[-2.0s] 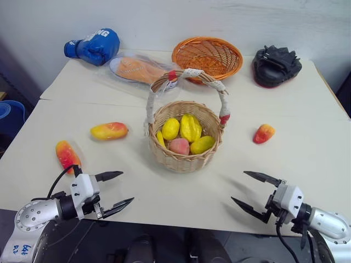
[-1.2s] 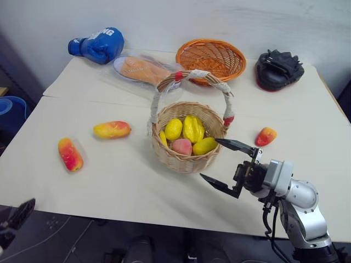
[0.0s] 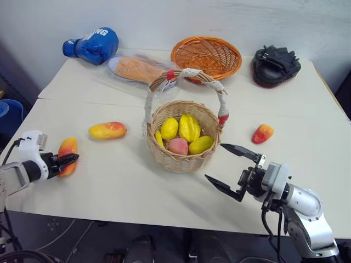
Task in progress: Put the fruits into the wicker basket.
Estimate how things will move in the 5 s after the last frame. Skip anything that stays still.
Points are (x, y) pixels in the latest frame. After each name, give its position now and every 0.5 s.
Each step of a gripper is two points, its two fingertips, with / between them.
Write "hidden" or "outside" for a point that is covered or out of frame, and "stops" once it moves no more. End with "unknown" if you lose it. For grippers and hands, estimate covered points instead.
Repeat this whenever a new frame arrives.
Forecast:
red and yellow mango: (67, 157) (157, 123) (192, 123) (193, 143) (191, 147) (196, 148) (196, 148) (196, 148) (198, 147) (195, 147) (195, 147)
yellow-orange mango: (108, 131) hidden (110, 130) hidden (105, 131) (111, 129) (112, 130) (116, 130) (150, 134) (188, 128) (192, 131)
small red-orange fruit: (263, 134) (271, 137) (267, 135) (262, 133) (261, 133) (266, 136) stops
wicker basket with handle: (184, 128) (193, 128) (188, 128) (183, 128) (182, 128) (188, 129) stops
left gripper: (77, 155)/(79, 157) (153, 116)/(164, 135) (190, 119)/(197, 137) (169, 118)/(172, 146) (66, 145)/(84, 158) (72, 125)/(90, 141) (99, 118)/(111, 136) (114, 123)/(121, 140) (148, 123)/(155, 149) (186, 116)/(195, 139) (149, 119)/(153, 147)
right gripper: (205, 174)/(220, 144) (236, 167)/(262, 143) (247, 170)/(279, 152) (242, 170)/(271, 151) (220, 162)/(243, 138) (211, 157)/(236, 130) (213, 157)/(238, 131) (215, 157)/(242, 134) (226, 163)/(252, 142) (227, 169)/(252, 148) (269, 175)/(301, 163)

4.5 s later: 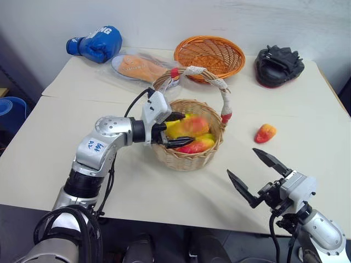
small red-orange fruit: (265, 133) (267, 134) (262, 132) (264, 132) (257, 131) (259, 128) (196, 124) (178, 132) (170, 139) (166, 139) (163, 138)
left gripper: (186, 116)/(195, 139) (149, 119)/(153, 147) (118, 130)/(124, 156) (136, 121)/(143, 147) (138, 121)/(144, 148) (135, 122)/(141, 150) (136, 127)/(142, 154) (138, 127)/(143, 154) (139, 125)/(145, 152) (138, 125)/(144, 151) (137, 124)/(143, 150)
right gripper: (227, 169)/(252, 148) (269, 175)/(301, 163) (280, 169)/(311, 163) (259, 106)/(284, 101) (245, 126)/(264, 124) (239, 124)/(252, 114) (175, 126)/(191, 110) (165, 134)/(179, 109) (180, 136)/(191, 109) (189, 131)/(195, 113) (198, 127)/(200, 118)

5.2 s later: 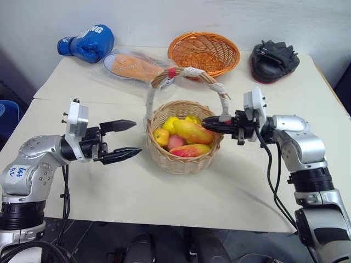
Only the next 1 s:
red and yellow mango: (190, 151) (246, 139) (282, 128)
yellow-orange mango: (194, 131) (263, 128) (306, 124)
small red-orange fruit: (161, 138) (233, 118) (280, 106)
wicker basket with handle: (185, 129) (258, 121) (300, 116)
left gripper: (137, 124)/(142, 149) (147, 120)/(152, 146) (151, 122)/(156, 147)
right gripper: (201, 125)/(202, 120) (272, 121)/(276, 118) (316, 124)/(322, 123)

